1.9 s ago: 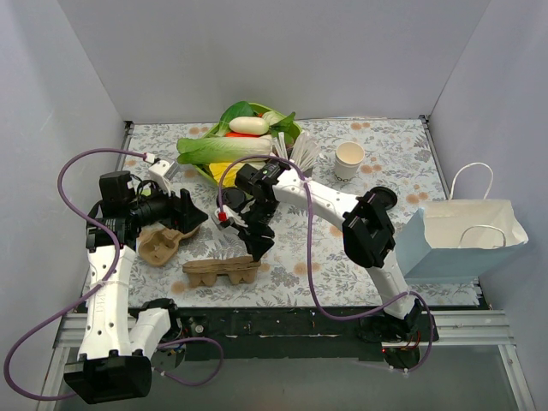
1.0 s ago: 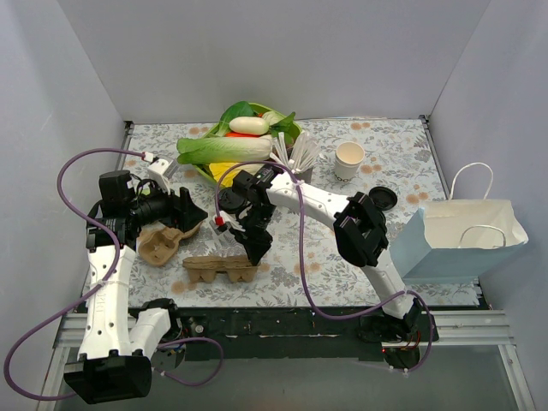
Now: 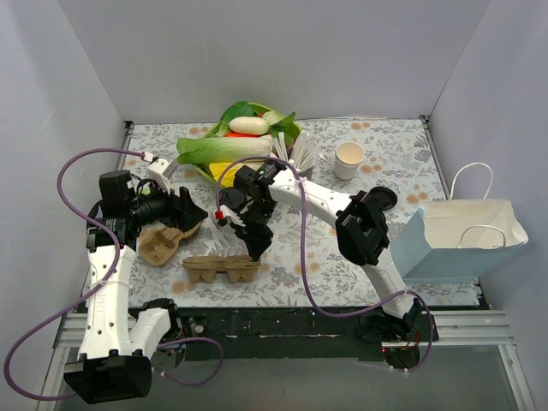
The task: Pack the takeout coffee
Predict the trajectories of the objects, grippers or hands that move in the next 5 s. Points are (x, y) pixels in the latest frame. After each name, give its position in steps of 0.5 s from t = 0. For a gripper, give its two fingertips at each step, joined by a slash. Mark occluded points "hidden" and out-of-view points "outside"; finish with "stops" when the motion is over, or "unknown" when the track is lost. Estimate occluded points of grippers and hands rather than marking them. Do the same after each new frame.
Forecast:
stack of brown pulp cup carriers: (222, 269) (224, 266) (228, 259) (263, 259) (277, 259) (277, 259) (277, 259) (277, 259) (276, 259) (276, 258) (277, 265)
robot's left gripper: (190, 204)/(207, 212) (190, 204)/(207, 212) (190, 206)/(208, 216) (199, 209)/(213, 224) (234, 215)/(242, 228) (233, 204)/(243, 216) (230, 204)/(242, 216) (230, 204)/(241, 216) (230, 204)/(241, 217) (230, 205)/(241, 218) (230, 209)/(241, 221)
robot's right gripper: (254, 261)/(252, 257) (253, 260)/(252, 259) (252, 248)/(252, 248) (264, 229)/(264, 229) (317, 270)/(313, 259) (310, 280)/(299, 260) (309, 284)/(302, 274) (309, 282)/(306, 278) (307, 281)/(304, 277) (304, 277)/(302, 274) (303, 274)/(300, 269)

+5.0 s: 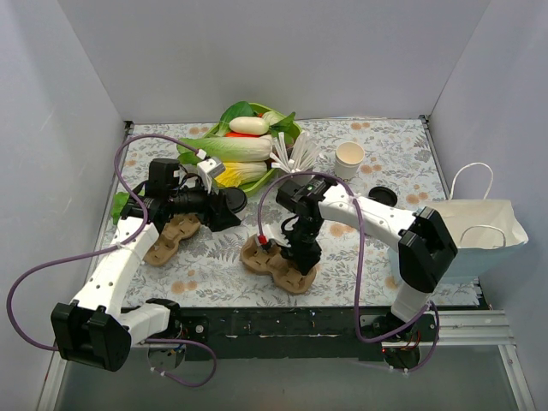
robot's left gripper: (230, 209)/(241, 221) (217, 205)/(234, 213) (199, 201)/(221, 205) (197, 202)/(219, 206) (195, 202)/(218, 206) (195, 205)/(217, 209) (193, 205)/(216, 208) (194, 206)/(216, 210) stops
robot's right gripper: (303, 275)/(301, 270) (275, 248)/(274, 232) (277, 260)/(283, 245) (275, 267)/(282, 251) (274, 266)/(282, 252) (276, 268)/(284, 257) (276, 270)/(284, 258) (276, 270)/(284, 258) (279, 261)/(280, 260) (281, 255)/(287, 246) (263, 255)/(270, 242)

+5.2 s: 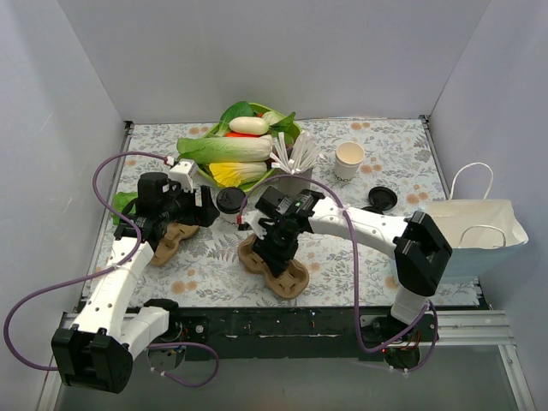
stack of brown pulp cup carriers: (273, 266) (282, 259) (282, 258) (283, 256) (283, 256) (283, 256) (283, 256) (284, 255) (284, 251) (283, 251) (290, 262)
robot's left gripper: (197, 207)/(219, 211) (197, 208)/(219, 213) (198, 209)/(220, 213) (199, 210)/(221, 214) (200, 210)/(221, 214) (200, 210)/(221, 214) (200, 210)/(221, 214) (200, 210)/(221, 215) (201, 210)/(222, 215) (204, 211)/(224, 216) (208, 211)/(227, 218)
robot's right gripper: (274, 275)/(280, 264) (287, 259)/(299, 244) (288, 254)/(287, 241) (290, 248)/(280, 232) (289, 255)/(278, 243) (290, 255)/(281, 246) (290, 256)/(282, 246) (289, 255)/(282, 247) (282, 250)/(278, 240) (282, 232)/(282, 224) (294, 265)/(294, 265)

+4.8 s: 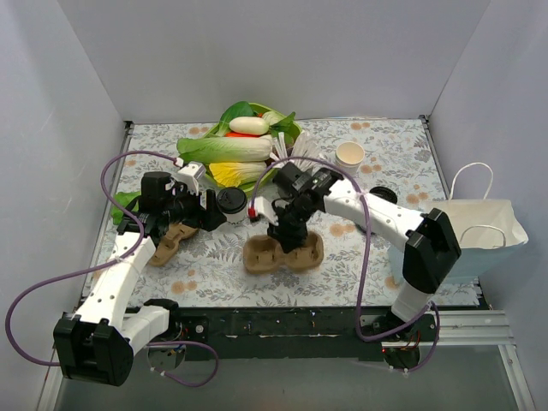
stack of brown pulp cup carriers: (283, 253) (299, 275) (299, 275) (299, 275) (299, 275) (298, 264) (296, 242) (294, 237) (293, 240) (293, 233) (299, 224)
robot's left gripper: (207, 211)/(226, 217) (209, 213)/(227, 220) (209, 214)/(228, 221) (209, 214)/(227, 221) (209, 214)/(227, 221) (209, 213)/(227, 220) (219, 212)/(234, 219) (230, 217)/(242, 224) (242, 217)/(252, 224) (243, 218)/(255, 223) (238, 221)/(251, 227)
robot's right gripper: (285, 251)/(284, 243) (294, 248)/(294, 246) (302, 279)/(300, 265) (300, 281)/(299, 264) (300, 278)/(300, 266) (301, 268)/(300, 257) (297, 242)/(297, 234) (293, 229)/(294, 224) (293, 234)/(296, 231) (294, 223)/(297, 221) (302, 215)/(305, 212)

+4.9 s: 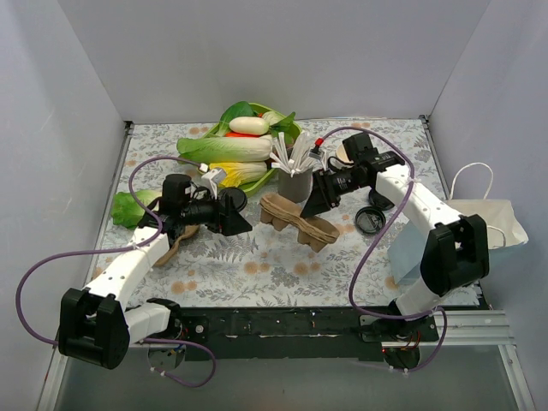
stack of brown pulp cup carriers: (299, 222) (297, 240) (243, 261) (196, 264) (177, 272) (171, 273) stops
robot's left gripper: (240, 222)/(252, 227) (193, 189)/(209, 205) (140, 170)/(161, 169) (133, 151)/(155, 150) (131, 147)/(154, 145) (141, 188)/(161, 199) (173, 219)/(184, 232) (164, 218)/(175, 229) (165, 225)/(174, 234) (165, 228)/(174, 236) (166, 231)/(174, 238)
robot's right gripper: (300, 215)/(303, 213) (298, 239)/(299, 231) (247, 261)/(243, 252) (192, 267)/(188, 257) (172, 276)/(164, 254) (241, 224)/(239, 198) (268, 228)/(271, 200) (274, 223)/(279, 197) stops

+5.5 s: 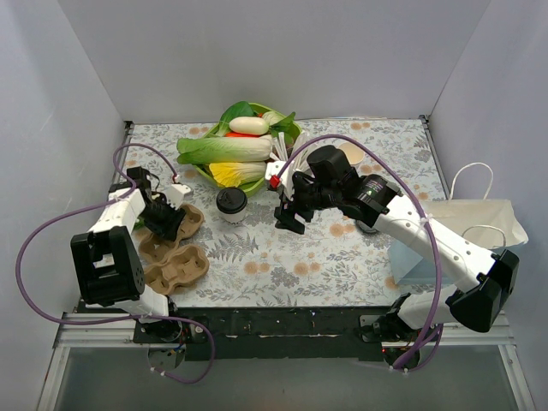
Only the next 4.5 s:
single brown pulp cup carrier: (170, 235) (170, 235) (168, 231) (164, 225) (164, 224) (163, 218) (160, 211) (156, 203) (154, 196) (154, 192)
light blue paper bag: (458, 241) (458, 241) (458, 241) (458, 241) (458, 241) (412, 222) (413, 188) (349, 223) (327, 220) (316, 216)
black plastic cup lid: (370, 220) (370, 220) (370, 220) (370, 220) (370, 220) (370, 220) (354, 210) hidden (363, 213) (366, 205)
robot's left gripper: (167, 232)/(176, 239) (168, 232)/(175, 238) (165, 230)/(173, 234) (159, 223)/(168, 227) (159, 223)/(169, 226) (159, 216)/(168, 219) (156, 209)/(166, 213) (151, 201)/(161, 205) (148, 191)/(158, 194) (150, 188)/(160, 191)
robot's right gripper: (275, 224)/(281, 198) (276, 224)/(281, 198) (340, 162)/(358, 141) (404, 210)/(425, 193) (414, 238)/(421, 231) (403, 223)/(403, 223) (399, 189)/(399, 189) (351, 214)/(351, 214) (311, 223)/(311, 223) (289, 212)/(294, 205)

